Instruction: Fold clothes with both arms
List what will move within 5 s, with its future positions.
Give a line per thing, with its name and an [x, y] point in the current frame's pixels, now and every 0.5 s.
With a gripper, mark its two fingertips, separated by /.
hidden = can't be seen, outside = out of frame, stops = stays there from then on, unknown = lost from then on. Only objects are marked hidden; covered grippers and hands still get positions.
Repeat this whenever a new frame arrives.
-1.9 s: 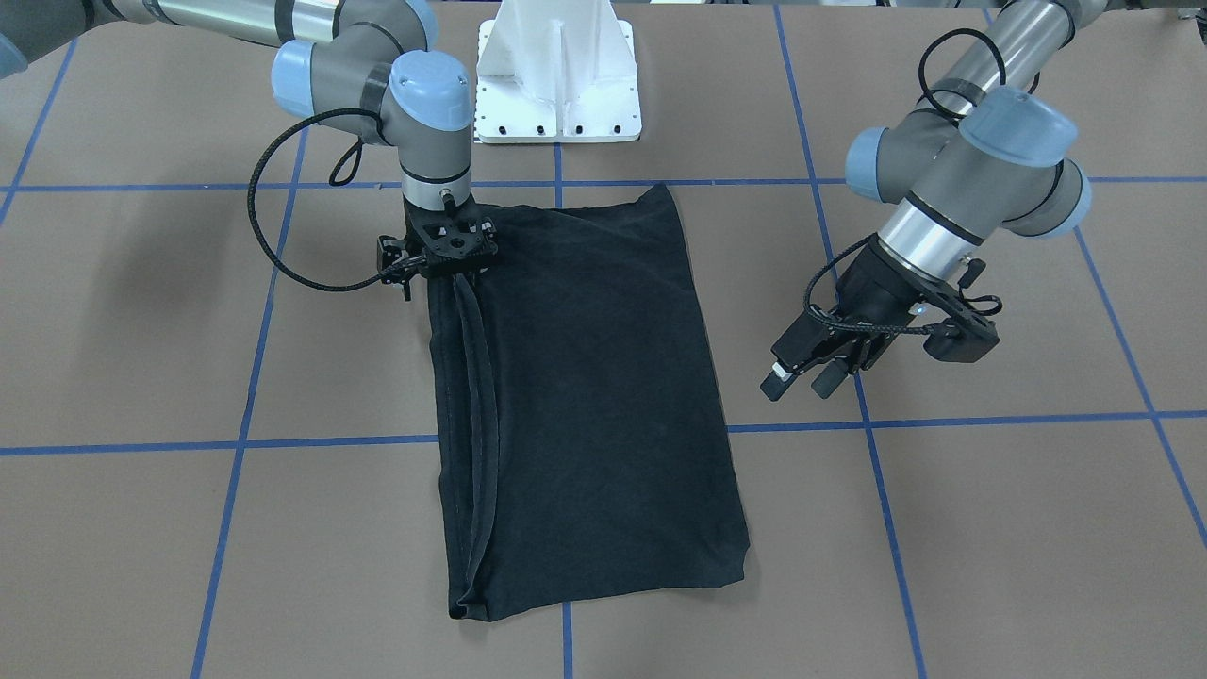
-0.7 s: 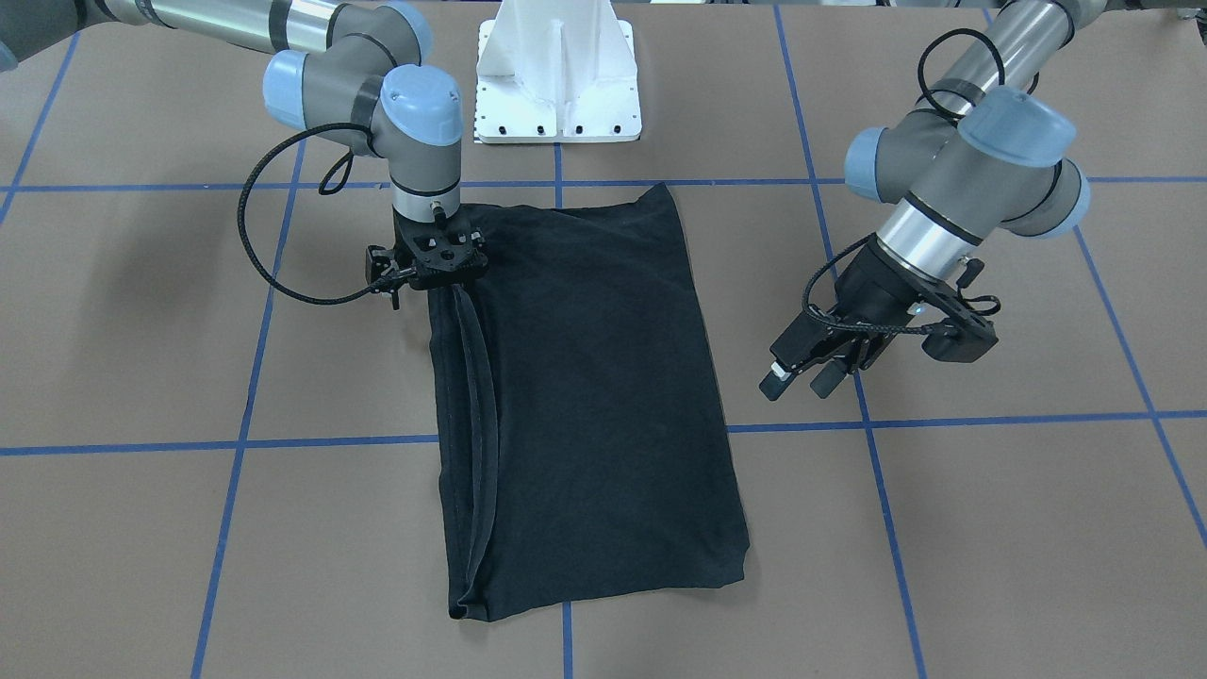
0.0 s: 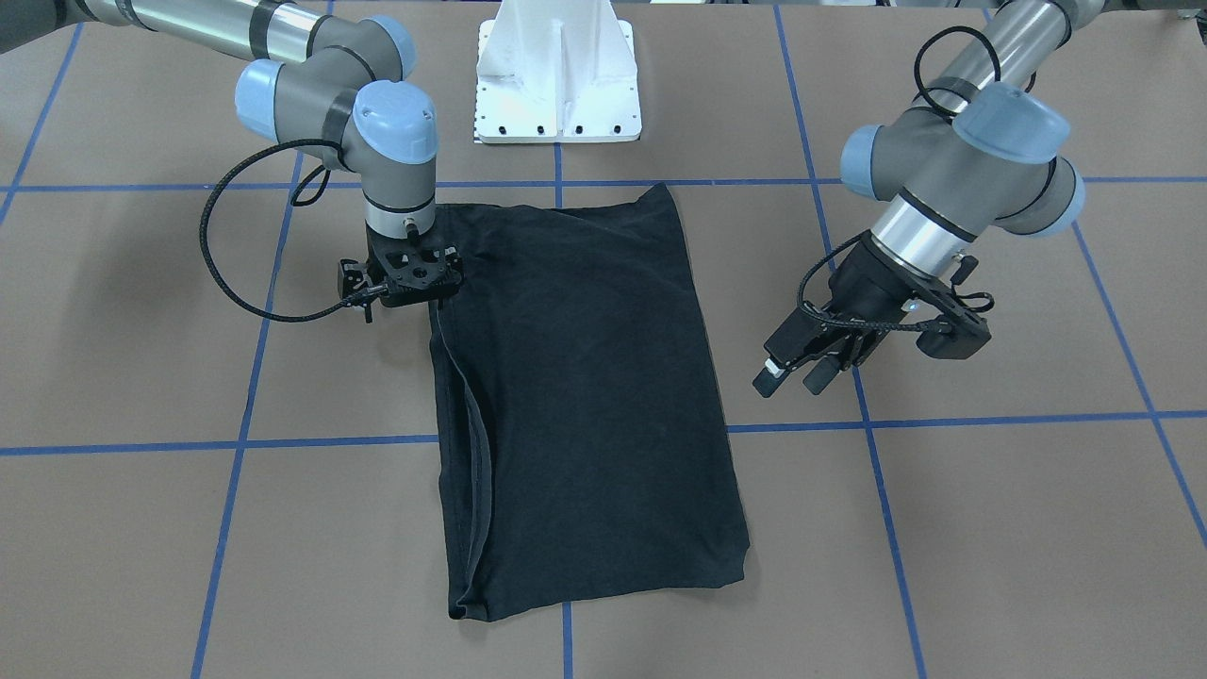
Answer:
robot's left gripper: [807, 391]/[762, 391] [808, 391]/[762, 392] [809, 391]/[763, 392] [809, 390]/[763, 392] [811, 392]/[765, 394] [810, 392]/[764, 393] [807, 391]/[761, 392] [806, 390]/[759, 391] [792, 374]/[745, 370] [768, 324]/[718, 317] [702, 262]/[658, 259]
robot's right gripper: [436, 304]/[372, 318] [434, 305]/[370, 318] [446, 304]/[381, 318] [466, 328]/[401, 344] [481, 372]/[414, 388] [479, 406]/[411, 422] [449, 430]/[379, 445] [433, 437]/[361, 455] [460, 412]/[387, 433] [473, 340]/[401, 358] [468, 268]/[397, 283]

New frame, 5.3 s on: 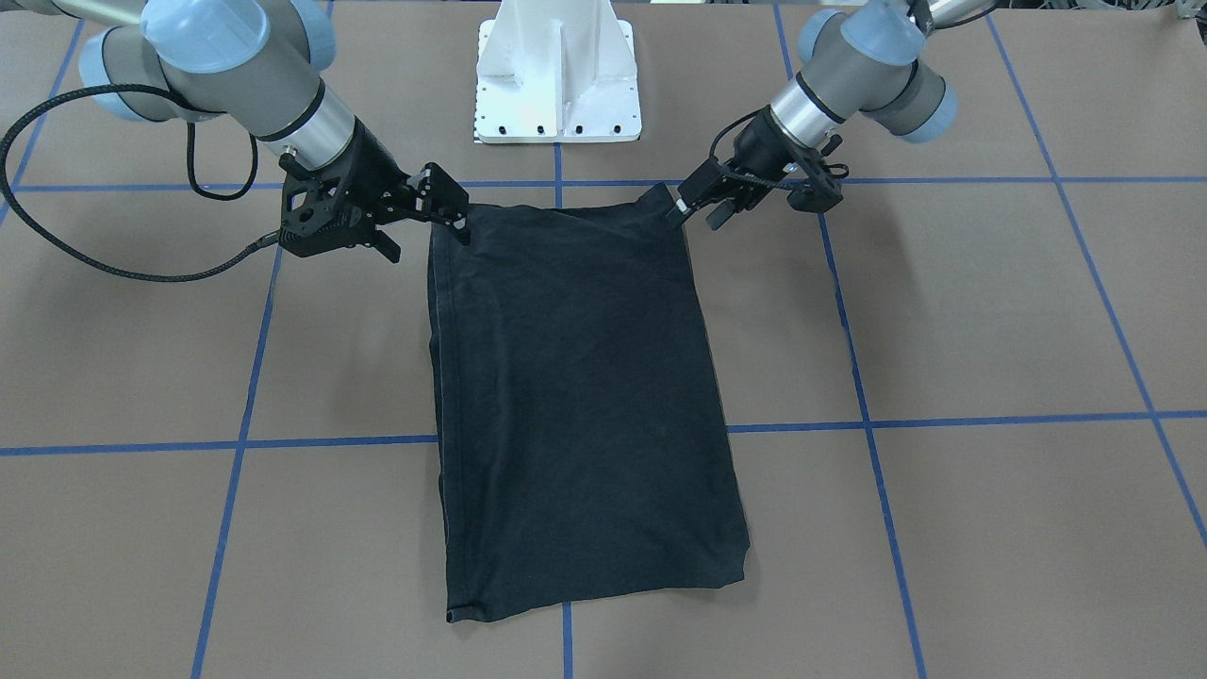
robot's left gripper: [706, 229]/[669, 227] [717, 204]/[683, 204] [690, 196]/[654, 196] [676, 188]/[639, 188] [667, 189]/[631, 190] [666, 195]/[634, 197] [657, 200]/[641, 201] [647, 198]/[646, 198] [640, 185]/[639, 185] [635, 180]/[634, 180] [632, 178]/[632, 178]
robot's right gripper: [466, 240]/[401, 257] [474, 220]/[414, 239] [474, 219]/[415, 238] [475, 216]/[416, 235] [476, 215]/[417, 234] [476, 215]/[417, 235] [475, 216]/[415, 235] [469, 219]/[410, 236] [487, 211]/[432, 216] stops

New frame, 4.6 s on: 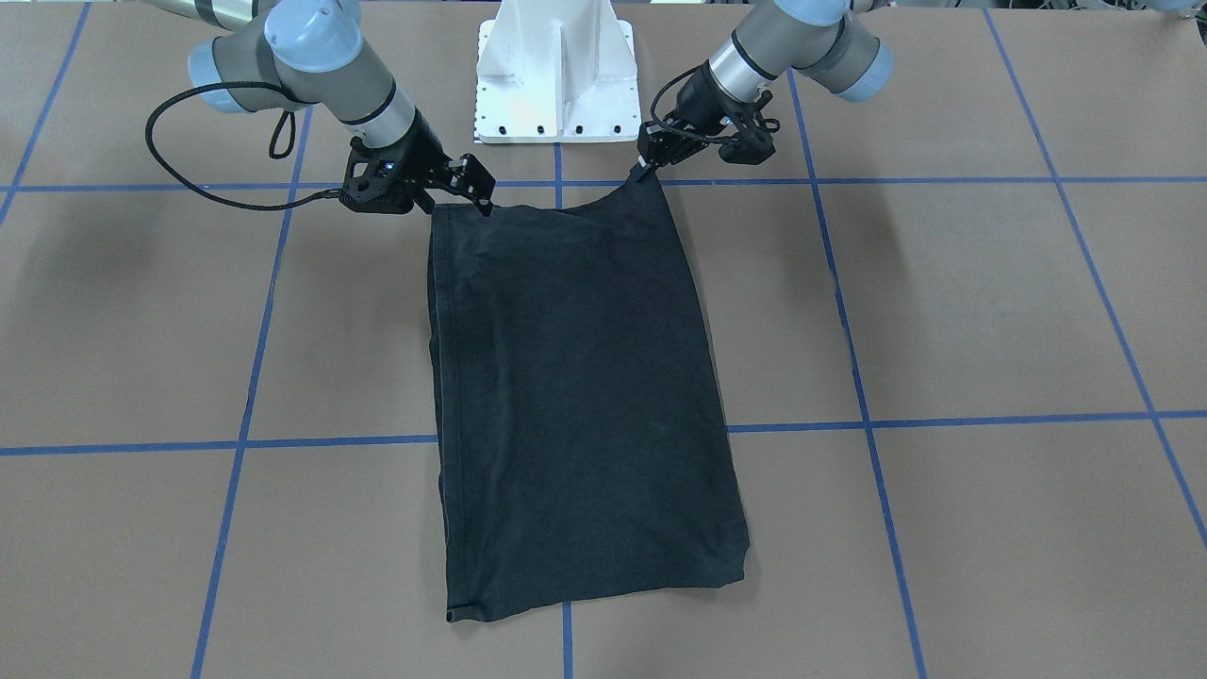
black folded garment: [579, 405] [579, 405] [579, 405] [579, 405] [579, 405] [579, 405] [579, 405] [579, 405] [578, 396] [576, 379] [566, 350]
robot's left gripper: [634, 179]/[634, 179] [632, 178]/[631, 178] [632, 178]/[631, 178] [632, 178]/[631, 178] [632, 178]/[631, 178] [631, 177]/[630, 177] [631, 177]/[630, 177] [632, 177]/[631, 177] [632, 177]/[631, 177] [629, 157]/[628, 157] [642, 145]/[641, 145]
robot's right gripper: [488, 211]/[435, 209] [483, 213]/[430, 209] [482, 216]/[429, 211] [480, 218]/[428, 213] [481, 219]/[431, 213] [479, 220]/[437, 215] [473, 220]/[447, 217] [471, 219]/[460, 218] [471, 215]/[469, 215] [452, 184]/[450, 184] [441, 148]/[440, 148]

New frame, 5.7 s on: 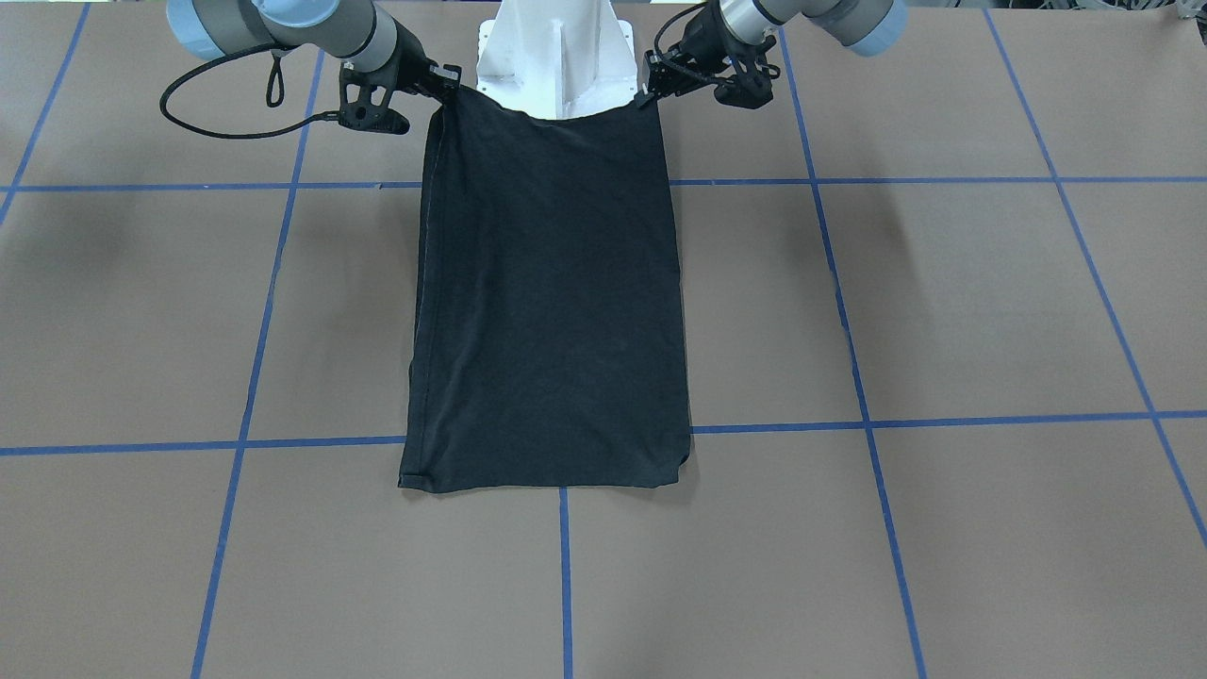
black folded garment: [549, 302] [547, 328] [546, 354] [546, 375] [548, 388] [549, 393] stops
robot's left gripper: [637, 105]/[636, 105] [643, 109]/[642, 109] [637, 206]/[636, 206] [697, 353]/[696, 353] [699, 404]/[697, 404] [688, 427]/[686, 427] [702, 433]/[676, 434] [742, 437]/[684, 442] [799, 414]/[743, 415] [938, 402]/[873, 396] [1103, 419]/[1023, 415]
robot's right gripper: [451, 100]/[450, 100] [441, 142]/[440, 142] [431, 199]/[430, 199] [406, 294]/[404, 294] [409, 375]/[408, 375] [412, 392]/[410, 391] [421, 433]/[391, 419] [435, 441]/[380, 415] [395, 437]/[338, 415] [205, 464]/[130, 453] [71, 435]/outside

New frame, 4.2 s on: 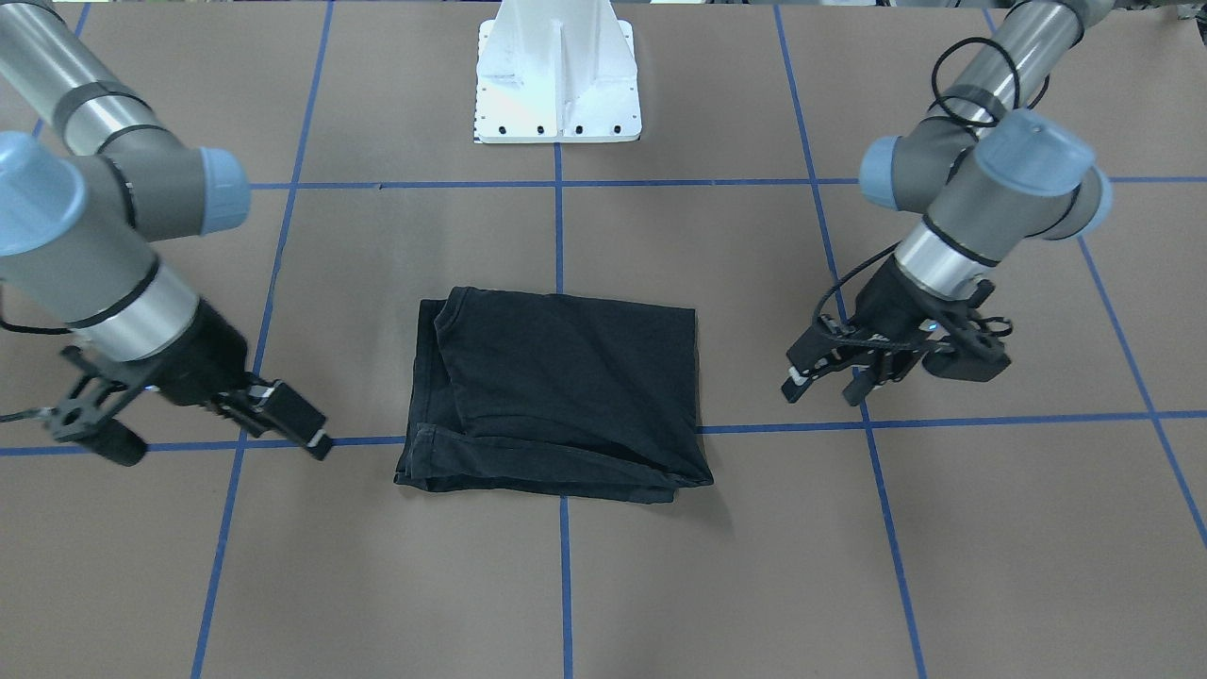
robot's left gripper: [839, 403]/[783, 400] [995, 407]/[923, 400] [1152, 426]/[1069, 424] [1201, 433]/[1107, 417] outside/[1134, 406] outside outside outside outside outside outside
robot's right gripper: [334, 449]/[276, 429] [160, 459]/[75, 456] [25, 421]/outside outside outside outside outside outside outside outside outside

